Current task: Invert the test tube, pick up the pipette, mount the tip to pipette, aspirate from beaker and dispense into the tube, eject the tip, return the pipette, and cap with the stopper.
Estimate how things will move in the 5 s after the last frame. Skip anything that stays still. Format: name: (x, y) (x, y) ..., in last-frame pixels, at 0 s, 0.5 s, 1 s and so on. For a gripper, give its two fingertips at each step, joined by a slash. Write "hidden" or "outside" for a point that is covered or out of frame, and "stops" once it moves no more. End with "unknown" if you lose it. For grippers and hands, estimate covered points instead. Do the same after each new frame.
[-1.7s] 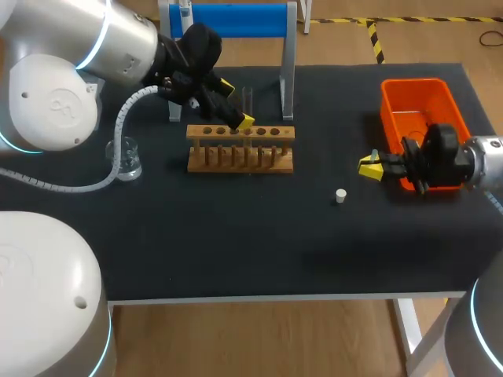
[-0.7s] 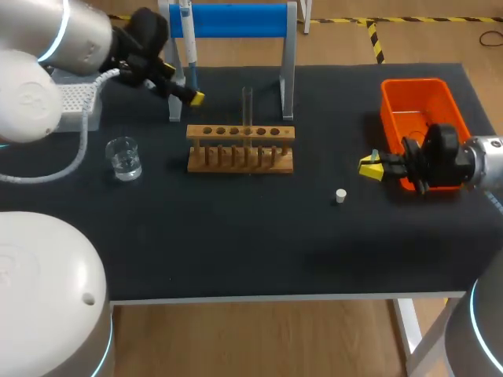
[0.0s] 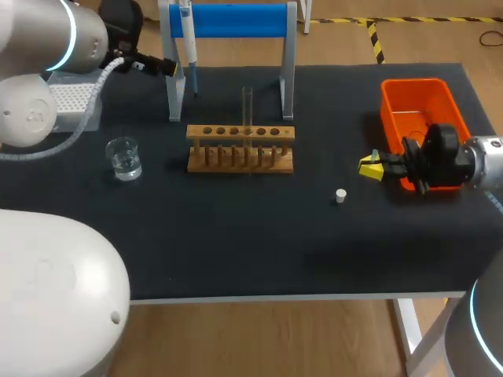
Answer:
robot's left gripper: (139, 52)/(174, 65) (137, 43)/(175, 50) (140, 39)/(179, 44) (147, 35)/(187, 37) (158, 29)/(197, 31) (165, 28)/(203, 29) (173, 25)/(200, 25) (174, 22)/(198, 23) (177, 22)/(197, 22) stops

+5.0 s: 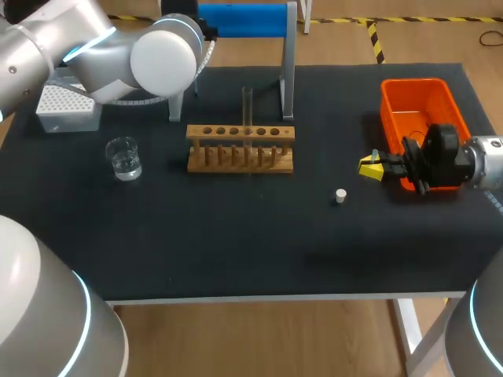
white and blue pipette: (189, 38) (189, 38) (189, 38) (189, 38) hidden (184, 21) (181, 34) (169, 50) stops
robot's left gripper: (179, 22)/(197, 22) (179, 22)/(197, 22) (179, 22)/(197, 22) (183, 22)/(193, 22) (181, 6)/(192, 6) outside (179, 12)/(190, 13) (167, 29)/(177, 32) (168, 22)/(178, 25) outside/(178, 1) (174, 3)/(184, 11)

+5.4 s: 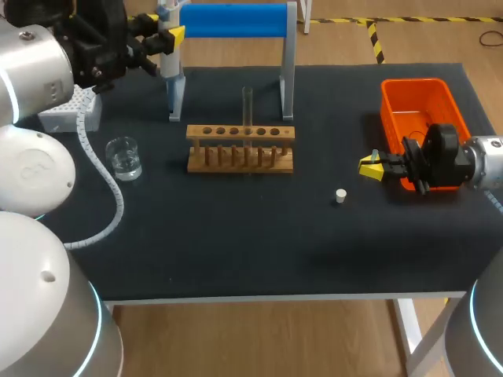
white and blue pipette: (170, 49) (180, 47) (189, 46) (208, 50) (243, 58) (274, 62) (298, 61) stops
robot's left gripper: (172, 21)/(182, 28) (174, 18)/(182, 26) (200, 22)/(202, 31) (218, 20)/(218, 29) (253, 31)/(256, 41) (293, 37)/(297, 48) (310, 38)/(314, 48) (310, 39)/(314, 50) stops

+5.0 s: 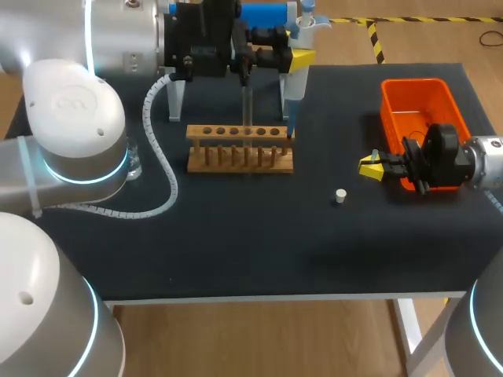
blue pipette tip: (372, 161) (372, 161) (369, 162) (353, 163) (326, 162) (302, 161) (291, 160) stops
robot's right gripper: (358, 168)/(357, 166) (358, 168)/(357, 166) (358, 168)/(357, 166) (341, 171)/(341, 169) (312, 170)/(311, 168) (289, 169)/(288, 167) (276, 168)/(276, 166) stops

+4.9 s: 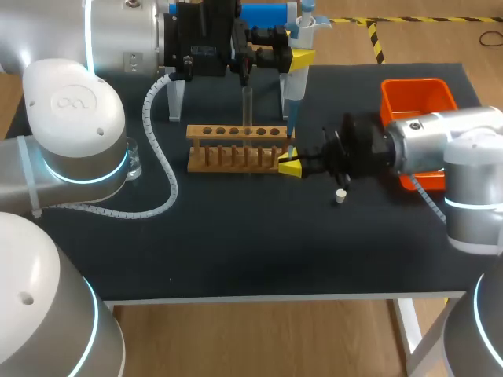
blue pipette tip: (289, 158) (289, 155) (288, 152) (288, 150) (288, 149) (288, 148) (288, 147) (288, 145) (288, 144) stops
robot's right gripper: (276, 167)/(275, 165) (274, 164)/(273, 161) (273, 159)/(272, 157) (274, 157)/(273, 155) (274, 157)/(273, 155) (273, 157)/(273, 155) (273, 155)/(273, 153) (273, 153)/(272, 151) stops

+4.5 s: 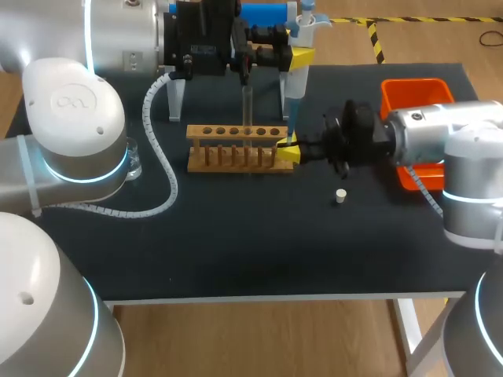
white and blue pipette: (299, 63) (299, 61) (299, 59) (299, 59) (299, 61) (299, 63) (299, 64) (296, 63) (256, 62) (191, 64) (126, 66)
blue pipette tip: (288, 143) (288, 141) (287, 139) (287, 139) (287, 141) (287, 143) (287, 144) (285, 142) (250, 137) (194, 133) (137, 132)
robot's left gripper: (311, 41)/(314, 51) (311, 40)/(314, 51) (311, 38)/(315, 48) (311, 36)/(315, 46) (310, 42)/(314, 52) (310, 42)/(314, 52) (310, 42)/(314, 52) (310, 42)/(314, 52) (276, 38)/(280, 48) (196, 44)/(202, 52) (127, 44)/(133, 52)
robot's right gripper: (274, 152)/(273, 149) (274, 151)/(274, 149) (272, 148)/(272, 145) (273, 143)/(273, 141) (283, 164)/(276, 140) (322, 196)/(307, 160) (340, 207)/(327, 170) stops

